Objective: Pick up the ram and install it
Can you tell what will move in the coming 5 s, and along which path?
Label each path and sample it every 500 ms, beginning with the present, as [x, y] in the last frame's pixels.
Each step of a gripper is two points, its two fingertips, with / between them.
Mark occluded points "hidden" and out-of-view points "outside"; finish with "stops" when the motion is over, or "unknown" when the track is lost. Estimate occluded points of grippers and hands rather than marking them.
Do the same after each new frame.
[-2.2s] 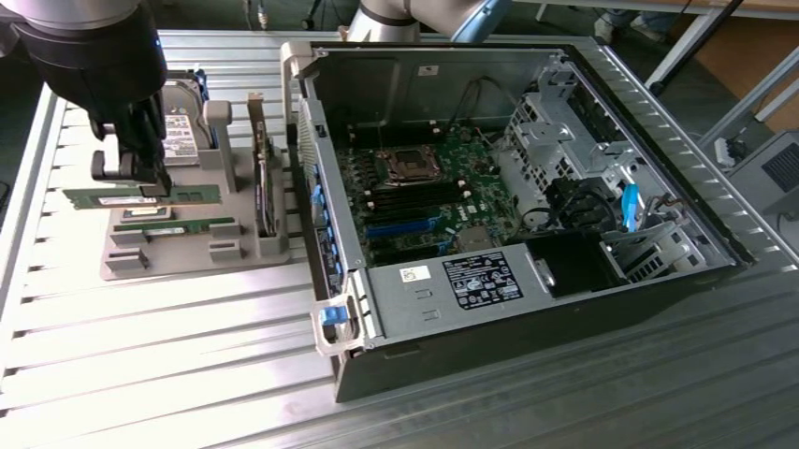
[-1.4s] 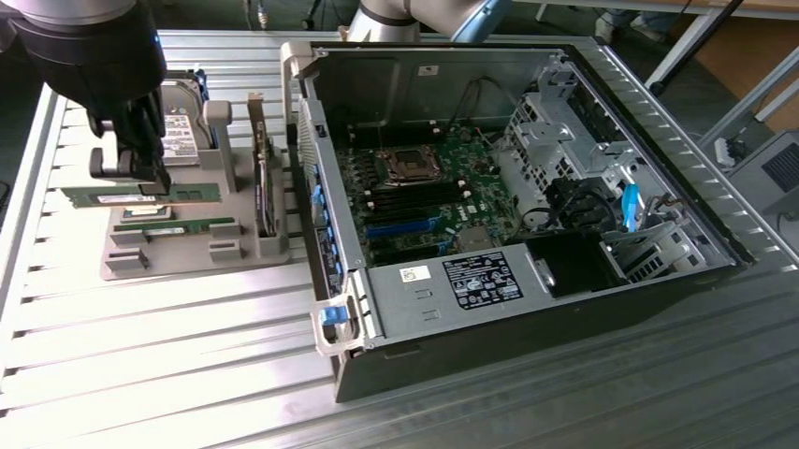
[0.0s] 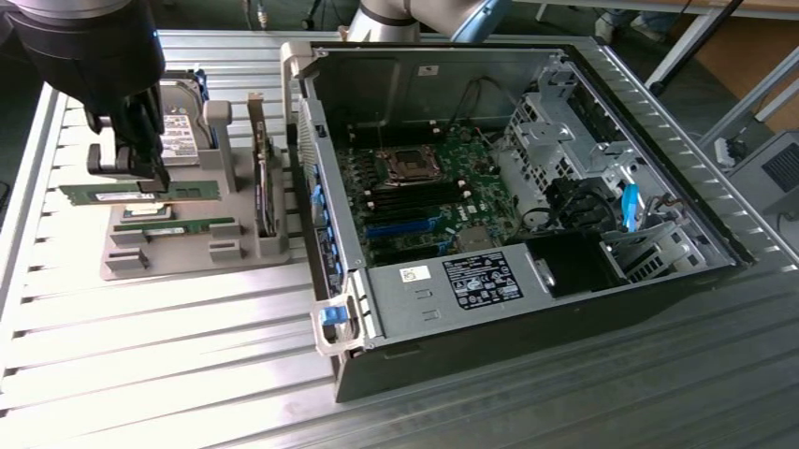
gripper: [158, 186]/[158, 187] [157, 184]/[157, 185] [156, 182]/[156, 183] [155, 180]/[155, 180] [154, 178]/[154, 179] [154, 178]/[154, 178] [154, 177]/[153, 178] stops

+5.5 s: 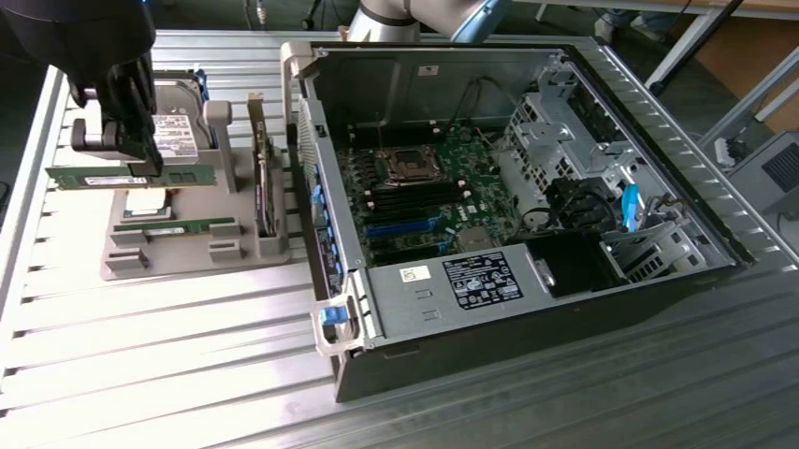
green RAM stick: [132, 177] [132, 175] [131, 173] [130, 171] [121, 157] [120, 156] [118, 154] [116, 150] [113, 142] stops
gripper: [150, 170]/[150, 170] [150, 168]/[150, 169] [149, 166]/[148, 166] [148, 163]/[147, 164] [141, 149]/[141, 150] [141, 148]/[141, 149] [140, 146]/[140, 147] [138, 141]/[138, 142] [135, 134]/[135, 135] stops

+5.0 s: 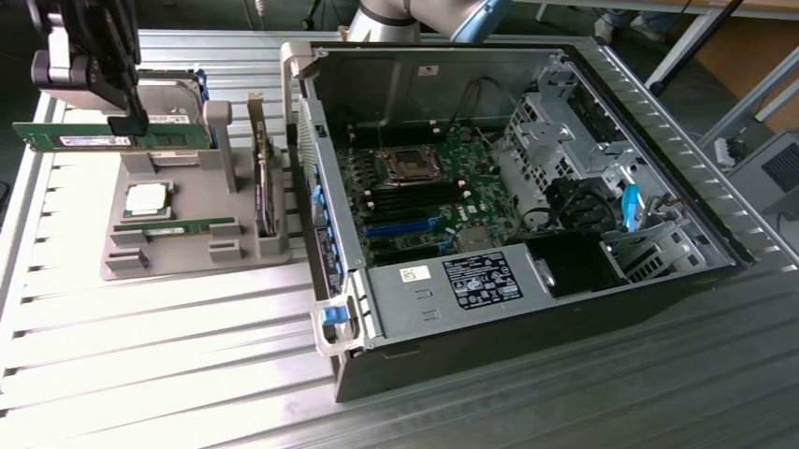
green RAM stick: [112, 137] [128, 136] [143, 135] [160, 134] [178, 133] [189, 133] [199, 132] [212, 131] [223, 131] [233, 131] [242, 130]
gripper: [136, 128]/[136, 129] [153, 128]/[153, 128] [162, 127]/[162, 128] [184, 126]/[184, 127] [198, 125]/[198, 126] [210, 125]/[209, 125] [222, 124]/[222, 125] [234, 123]/[234, 124] [244, 123]/[244, 124] [252, 123]/[252, 123] [261, 122]/[261, 123]

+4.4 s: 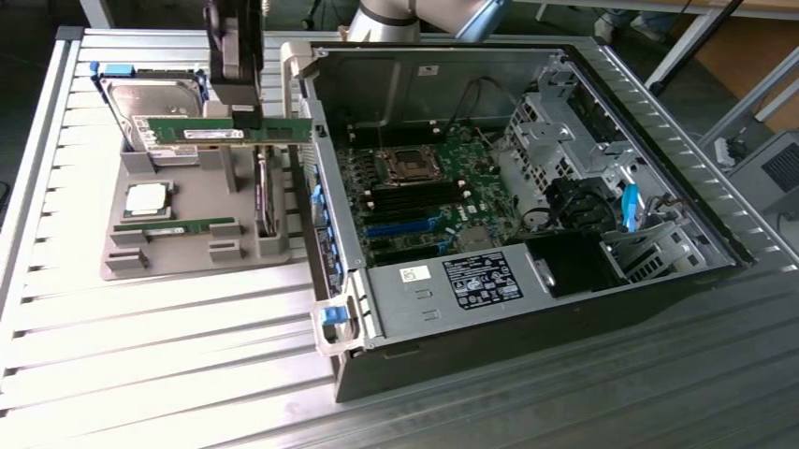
green RAM stick: [231, 131] [241, 130] [250, 129] [260, 128] [268, 128] [275, 128] [281, 127] [287, 127] [293, 127] [298, 127] [303, 126]
gripper: [250, 123]/[250, 123] [259, 122]/[259, 123] [269, 122]/[269, 122] [278, 121]/[278, 122] [286, 121]/[286, 121] [294, 120]/[294, 121] [300, 120]/[300, 121] [308, 120]/[308, 120] [313, 119]/[314, 120] [317, 119]/[317, 120] [322, 119]/[323, 120]

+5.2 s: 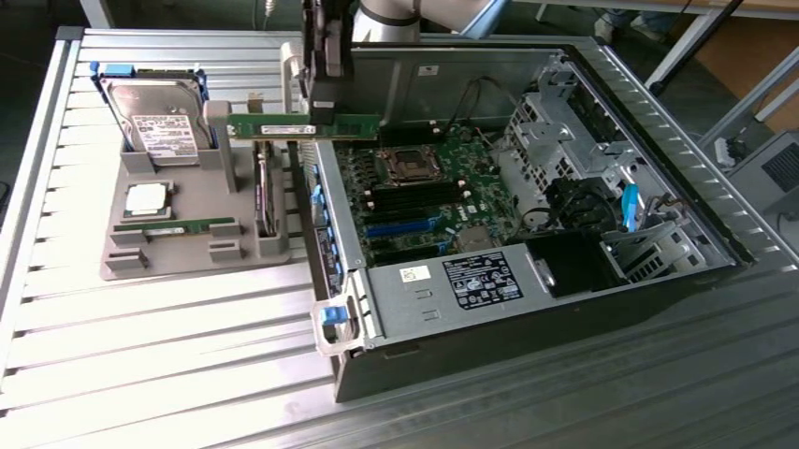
green RAM stick: [303, 126] [311, 126] [321, 125] [332, 125] [344, 125] [352, 124] [361, 123] [371, 123] [380, 122] [388, 122] [391, 122]
gripper: [324, 119]/[324, 119] [330, 119]/[330, 119] [338, 118]/[339, 119] [352, 117]/[352, 118] [362, 117]/[362, 118] [371, 116]/[371, 117] [381, 116]/[381, 116] [389, 115]/[389, 116] [395, 115]/[395, 116] [405, 115]/[405, 115] [414, 114]/[415, 115]

